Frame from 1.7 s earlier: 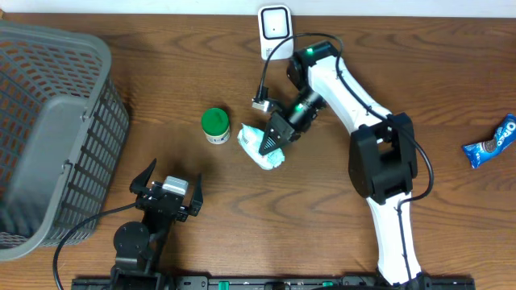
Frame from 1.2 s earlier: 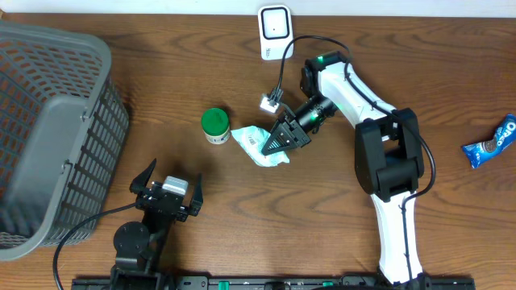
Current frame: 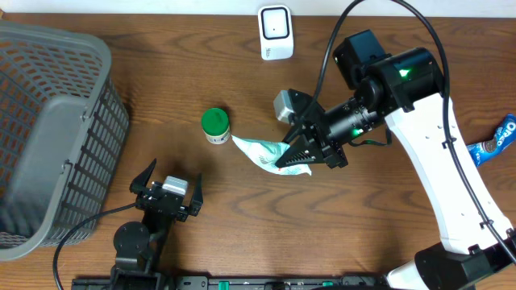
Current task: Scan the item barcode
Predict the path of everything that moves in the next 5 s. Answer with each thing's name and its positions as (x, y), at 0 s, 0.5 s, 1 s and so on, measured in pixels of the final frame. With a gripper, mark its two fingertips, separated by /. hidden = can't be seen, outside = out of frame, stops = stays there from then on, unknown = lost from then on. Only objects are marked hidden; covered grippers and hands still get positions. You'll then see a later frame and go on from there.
pale green wipes packet: (270, 155) (267, 82) (280, 26) (284, 14) (286, 18) (290, 17) (289, 14) (287, 10) (287, 12) (292, 18) (302, 27)
robot's right gripper: (276, 162)/(276, 159) (271, 106)/(272, 104) (282, 21)/(284, 19) (283, 20)/(284, 18) (295, 27)/(296, 25) (295, 26)/(296, 25) (296, 38)/(297, 36) (294, 29)/(295, 28) (294, 9)/(295, 8) (295, 22)/(295, 20) (320, 32)/(320, 30)

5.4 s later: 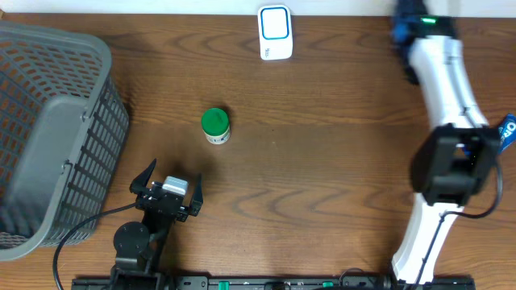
white jar with green lid: (215, 126) (215, 126) (215, 126) (215, 126) (215, 126) (215, 126) (218, 133) (221, 142) (228, 152) stops
robot's right gripper: (441, 67)/(441, 67) (476, 130)/(476, 130) (470, 123)/(483, 131) (318, 73)/(350, 87) (205, 103)/(243, 112) (202, 101)/(238, 116) (199, 112)/(232, 126) (208, 118)/(231, 126) (227, 134)/(263, 141) (231, 129)/(268, 146) (214, 133)/(235, 165)

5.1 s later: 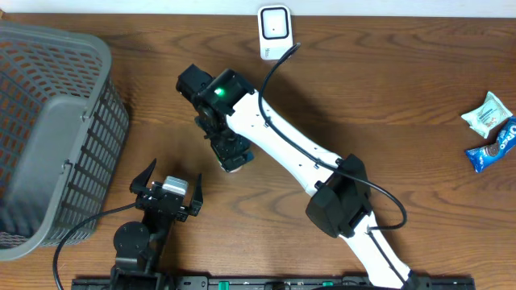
white jar with green lid: (230, 154) hidden (232, 155) (257, 142) (264, 139) (264, 139) (264, 139) (268, 148) (274, 142) (275, 128) (264, 83)
robot's right gripper: (214, 133)/(233, 166) (221, 146)/(235, 177) (225, 149)/(241, 165) (249, 146)/(279, 129) (241, 130)/(281, 120) (251, 144)/(288, 145) (245, 137)/(279, 141) (256, 146)/(279, 149) (265, 139)/(290, 142) (256, 136)/(280, 139) (243, 73)/(266, 72)

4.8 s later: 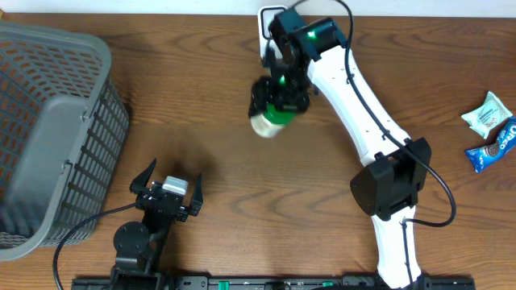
white jar with green lid: (272, 117) (261, 72) hidden hidden hidden (405, 83) (436, 120) (476, 143) stops
blue Oreo pack: (495, 147) (495, 147) (495, 147) (495, 147) (495, 147) (495, 147) (495, 147) hidden (506, 152) stops
robot's right gripper: (251, 111)/(275, 112) (248, 18)/(274, 16) outside outside (283, 24)/(307, 20) (385, 68)/(412, 73) (429, 115)/(452, 126) (472, 129)/(503, 155) (493, 40)/outside (444, 29)/(494, 52) (427, 10)/(488, 7)

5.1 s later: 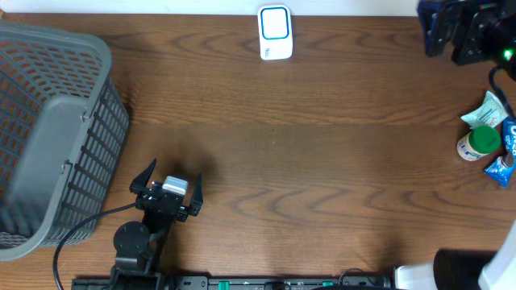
robot's left gripper: (157, 161)/(198, 174) (157, 161)/(198, 174) (157, 161)/(198, 174) (157, 161)/(198, 174) (157, 161)/(198, 174) (157, 161)/(198, 174) (157, 161)/(198, 174) (157, 161)/(198, 174) (138, 165)/(181, 166) stops
robot's right gripper: (417, 3)/outside (435, 35)/outside (408, 143)/(487, 119) (376, 156)/(437, 139) (371, 159)/(422, 151) (369, 166)/(415, 161) stops

